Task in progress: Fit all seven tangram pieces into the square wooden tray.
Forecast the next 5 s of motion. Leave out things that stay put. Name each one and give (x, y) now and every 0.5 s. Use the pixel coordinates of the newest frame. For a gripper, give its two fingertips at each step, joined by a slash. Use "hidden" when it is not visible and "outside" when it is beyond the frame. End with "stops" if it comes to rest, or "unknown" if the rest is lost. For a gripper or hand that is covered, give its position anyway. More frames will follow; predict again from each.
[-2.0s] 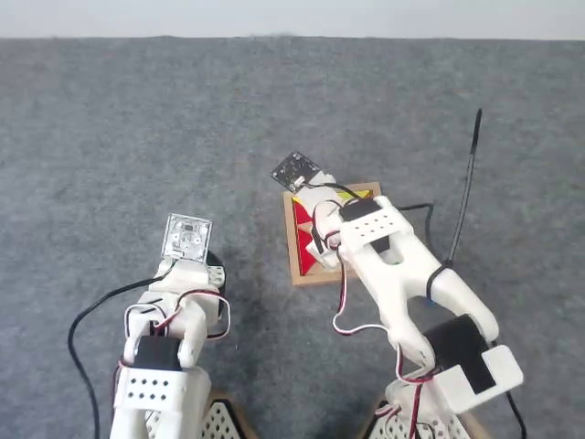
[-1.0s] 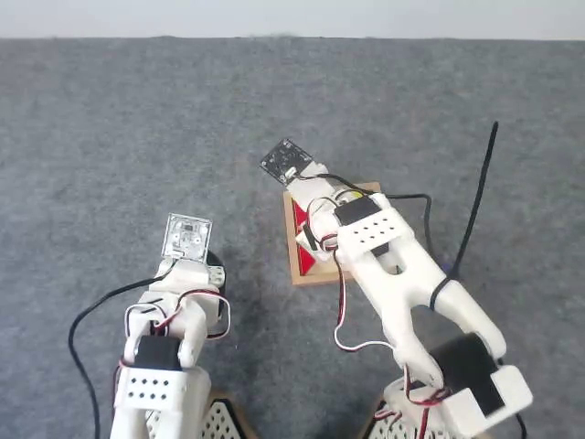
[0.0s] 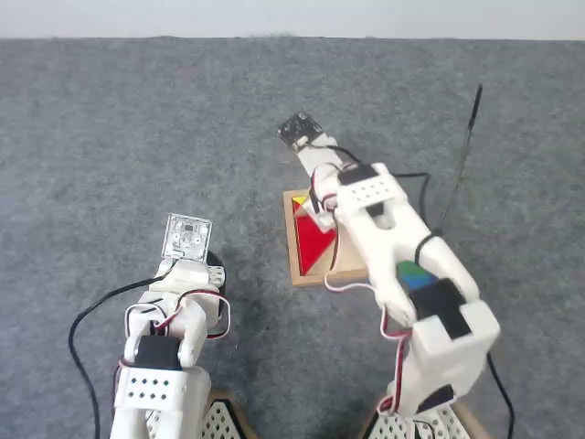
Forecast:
right gripper: (318, 209)/(329, 201) (307, 204)/(319, 196) (299, 202)/(312, 194) (302, 210)/(315, 202) (305, 214)/(318, 205) (306, 217)/(318, 208) (306, 220)/(319, 211) (311, 225)/(324, 216) (335, 239)/(348, 230) (354, 252)/(367, 243) (352, 261)/(365, 252)

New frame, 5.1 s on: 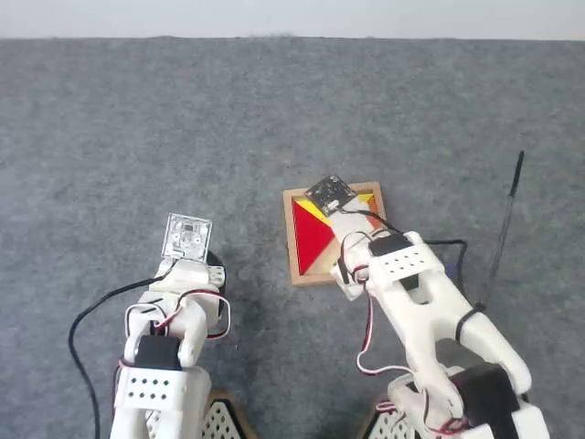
right gripper: (352, 262)/(365, 253) (344, 257)/(356, 248) (353, 255)/(364, 248) (333, 246)/(344, 237) (331, 238)/(341, 229) (341, 237)/(351, 229) (360, 244)/(370, 238) (343, 228)/(352, 221) (326, 221)/(336, 214) (325, 226)/(335, 218) (328, 232)/(337, 225)

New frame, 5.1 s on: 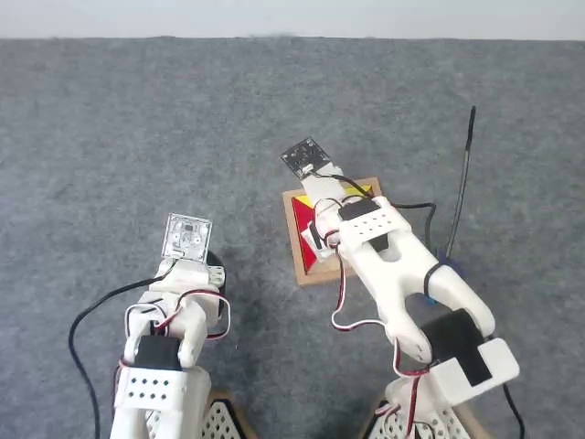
right gripper: (328, 233)/(337, 226) (313, 219)/(322, 211) (332, 214)/(341, 208) (336, 229)/(345, 222) (336, 244)/(345, 237) (340, 254)/(349, 246) (358, 233)/(367, 227) (366, 213)/(376, 208) (401, 242)/(420, 238) (405, 250)/(432, 243) (401, 249)/(433, 242)

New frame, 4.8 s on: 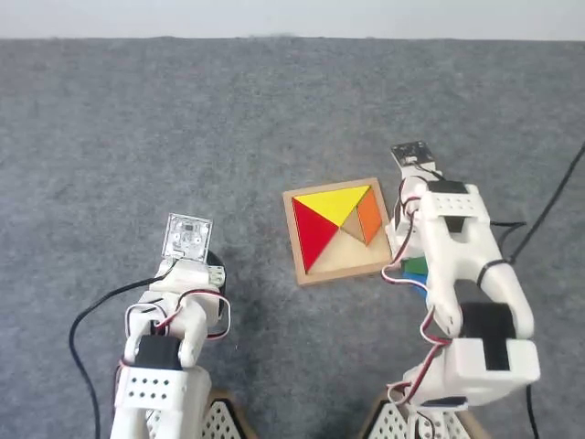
orange parallelogram: (368, 216) (368, 216) (368, 216) (366, 215) (361, 206) (361, 206) (361, 206) hidden hidden hidden hidden
green square: (414, 259) (414, 259) hidden hidden hidden (418, 252) hidden (329, 241) (325, 241) hidden hidden
right gripper: (402, 249)/(433, 241) (401, 252)/(434, 245) (406, 262)/(437, 256) (390, 264)/(423, 255) (394, 255)/(426, 246) (404, 241)/(433, 233) (372, 233)/(399, 220) (321, 252)/(343, 231) (320, 252)/(339, 229) (329, 251)/(349, 229) (333, 244)/(355, 221)

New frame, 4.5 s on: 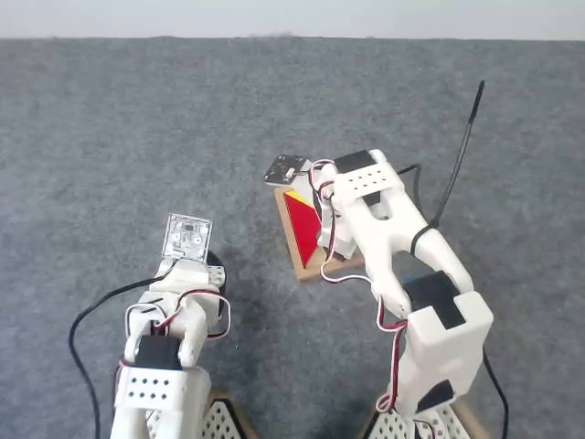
small blue triangle: hidden hidden hidden (429, 297) hidden hidden hidden (427, 299) (425, 300) (424, 295) (419, 250)
right gripper: (329, 251)/(349, 229) (333, 244)/(355, 221) (337, 238)/(361, 214) (356, 252)/(382, 227) (399, 296)/(426, 273) (404, 286)/(432, 266) (410, 276)/(438, 259) (414, 271)/(442, 257) (411, 284)/(441, 275) (414, 287)/(438, 281) (411, 245)/(431, 239)

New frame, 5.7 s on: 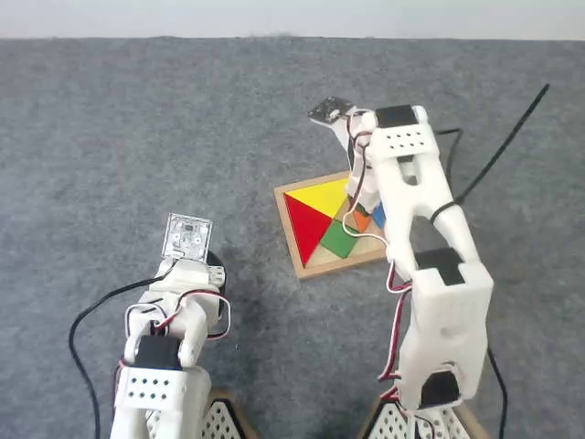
large red triangle: (307, 226) (307, 226) (307, 226) (307, 226) (305, 222) (302, 215) stops
small blue triangle: (380, 214) (372, 220) (326, 237) (321, 249) (315, 253) (311, 246) stops
right gripper: (366, 215)/(382, 202) (359, 223)/(375, 209) (318, 240)/(331, 224) (318, 253)/(325, 236) (316, 259)/(320, 239) (317, 250)/(320, 230) (342, 237)/(351, 216) (405, 268)/(425, 252) (415, 275)/(438, 264) (426, 281)/(452, 276) (432, 285)/(460, 284)

